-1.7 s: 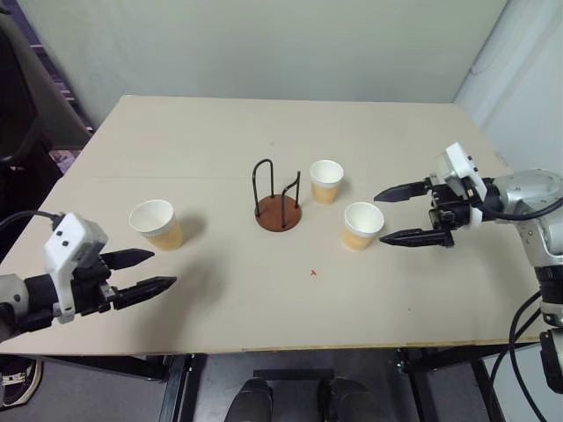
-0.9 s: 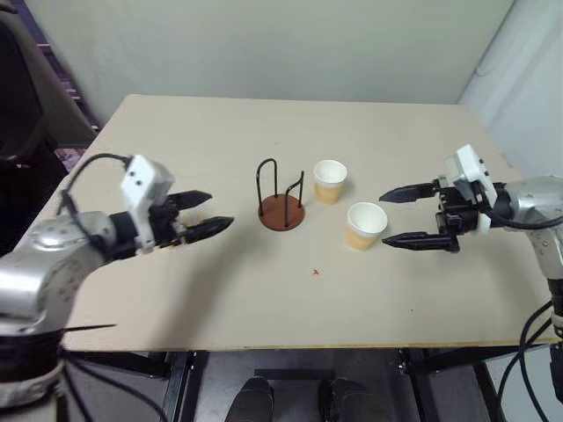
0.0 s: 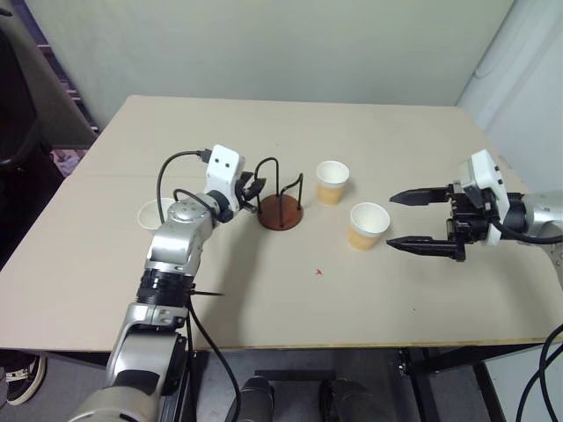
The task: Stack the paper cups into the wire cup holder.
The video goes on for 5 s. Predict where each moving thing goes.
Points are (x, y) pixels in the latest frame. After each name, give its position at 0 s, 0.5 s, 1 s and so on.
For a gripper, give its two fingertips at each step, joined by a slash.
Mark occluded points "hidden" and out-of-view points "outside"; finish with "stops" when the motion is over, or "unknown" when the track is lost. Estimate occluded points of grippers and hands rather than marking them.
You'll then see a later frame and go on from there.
wire cup holder with wooden base: (280, 200) (298, 229) (317, 258) (324, 271) (319, 269) (311, 266) (305, 266) (301, 266) stops
orange and white paper cup: (369, 225) (369, 225) (369, 225) (368, 224) (365, 223) (367, 209) (372, 173) (346, 164) (315, 229) (307, 258) (305, 259)
orange and white paper cup: (332, 182) (332, 182) (332, 182) (330, 182) (327, 181) (323, 180) (316, 179) stops
orange and white paper cup: (164, 222) (164, 224) (164, 225) (162, 227) (158, 228) (154, 231) (149, 235) (143, 237) stops
left gripper: (254, 173)/(266, 179) (282, 198)/(289, 204) (309, 223)/(313, 228) (315, 233)/(321, 242) (293, 225)/(303, 242) (252, 215)/(263, 234) (206, 208)/(215, 232) (186, 208)/(194, 233) (195, 219)/(204, 242) (203, 212)/(213, 234) (218, 194)/(233, 212)
right gripper: (389, 200)/(385, 242) (388, 204)/(385, 247) (387, 209)/(385, 252) (384, 213)/(382, 255) (373, 213)/(371, 253) (362, 207)/(360, 237) (371, 183)/(366, 195) (349, 179)/(342, 187) (320, 215)/(323, 243) (311, 200)/(321, 247) (313, 184)/(309, 215)

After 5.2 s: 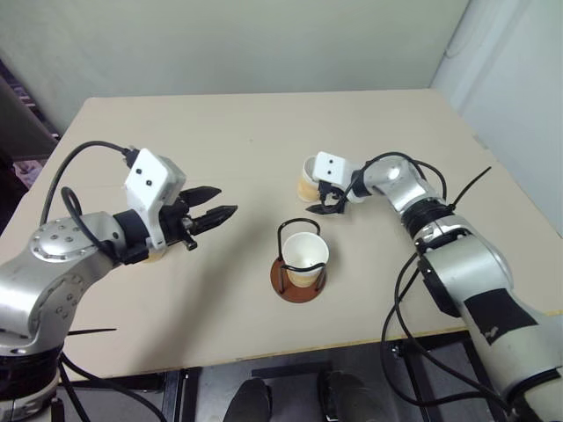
orange and white paper cup: (314, 178) (309, 175) (308, 178) (306, 184) (304, 194) (304, 192) (307, 189) (308, 203) (308, 220) (305, 239) (304, 247)
left gripper: (222, 190)/(238, 207) (223, 189)/(239, 207) (225, 190)/(240, 207) (226, 190)/(242, 207) (225, 190)/(241, 207) (224, 191)/(240, 207) (233, 214)/(246, 233) (245, 233)/(255, 254) (231, 228)/(241, 249) (187, 206)/(200, 226) (145, 202)/(159, 219)
right gripper: (312, 180)/(305, 209) (308, 180)/(305, 191) (307, 174)/(307, 178) (305, 173)/(305, 178) (303, 186)/(302, 194) (303, 192)/(301, 199) (321, 193)/(318, 201) (326, 206)/(324, 217) (323, 198)/(323, 216) (320, 151)/(327, 190) (304, 134)/(307, 175)

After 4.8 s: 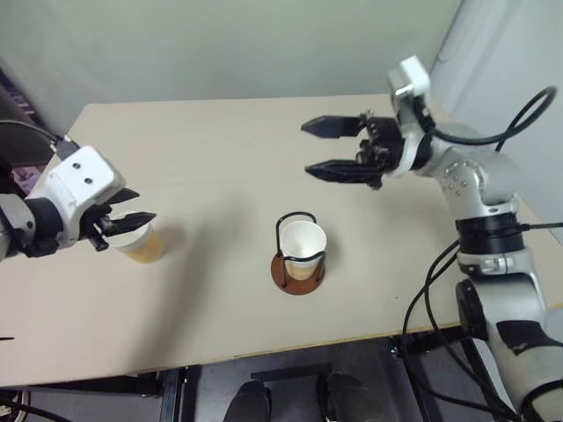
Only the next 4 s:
orange and white paper cup: (135, 236) (141, 233) (147, 229) (210, 218) (260, 213) (302, 213) (308, 228) (307, 237) (307, 248)
left gripper: (140, 194)/(157, 215) (152, 213)/(164, 226) (165, 232)/(171, 238) (223, 233)/(229, 238) (267, 229)/(273, 238) (303, 226)/(308, 241) (312, 217)/(312, 249) (317, 185)/(318, 234) (302, 176)/(312, 222)
right gripper: (301, 127)/(304, 169) (308, 143)/(312, 185) (315, 158)/(320, 202) (335, 188)/(347, 235) (354, 196)/(364, 243) (369, 202)/(378, 249) (367, 202)/(377, 248) (358, 201)/(369, 245) (350, 200)/(362, 242)

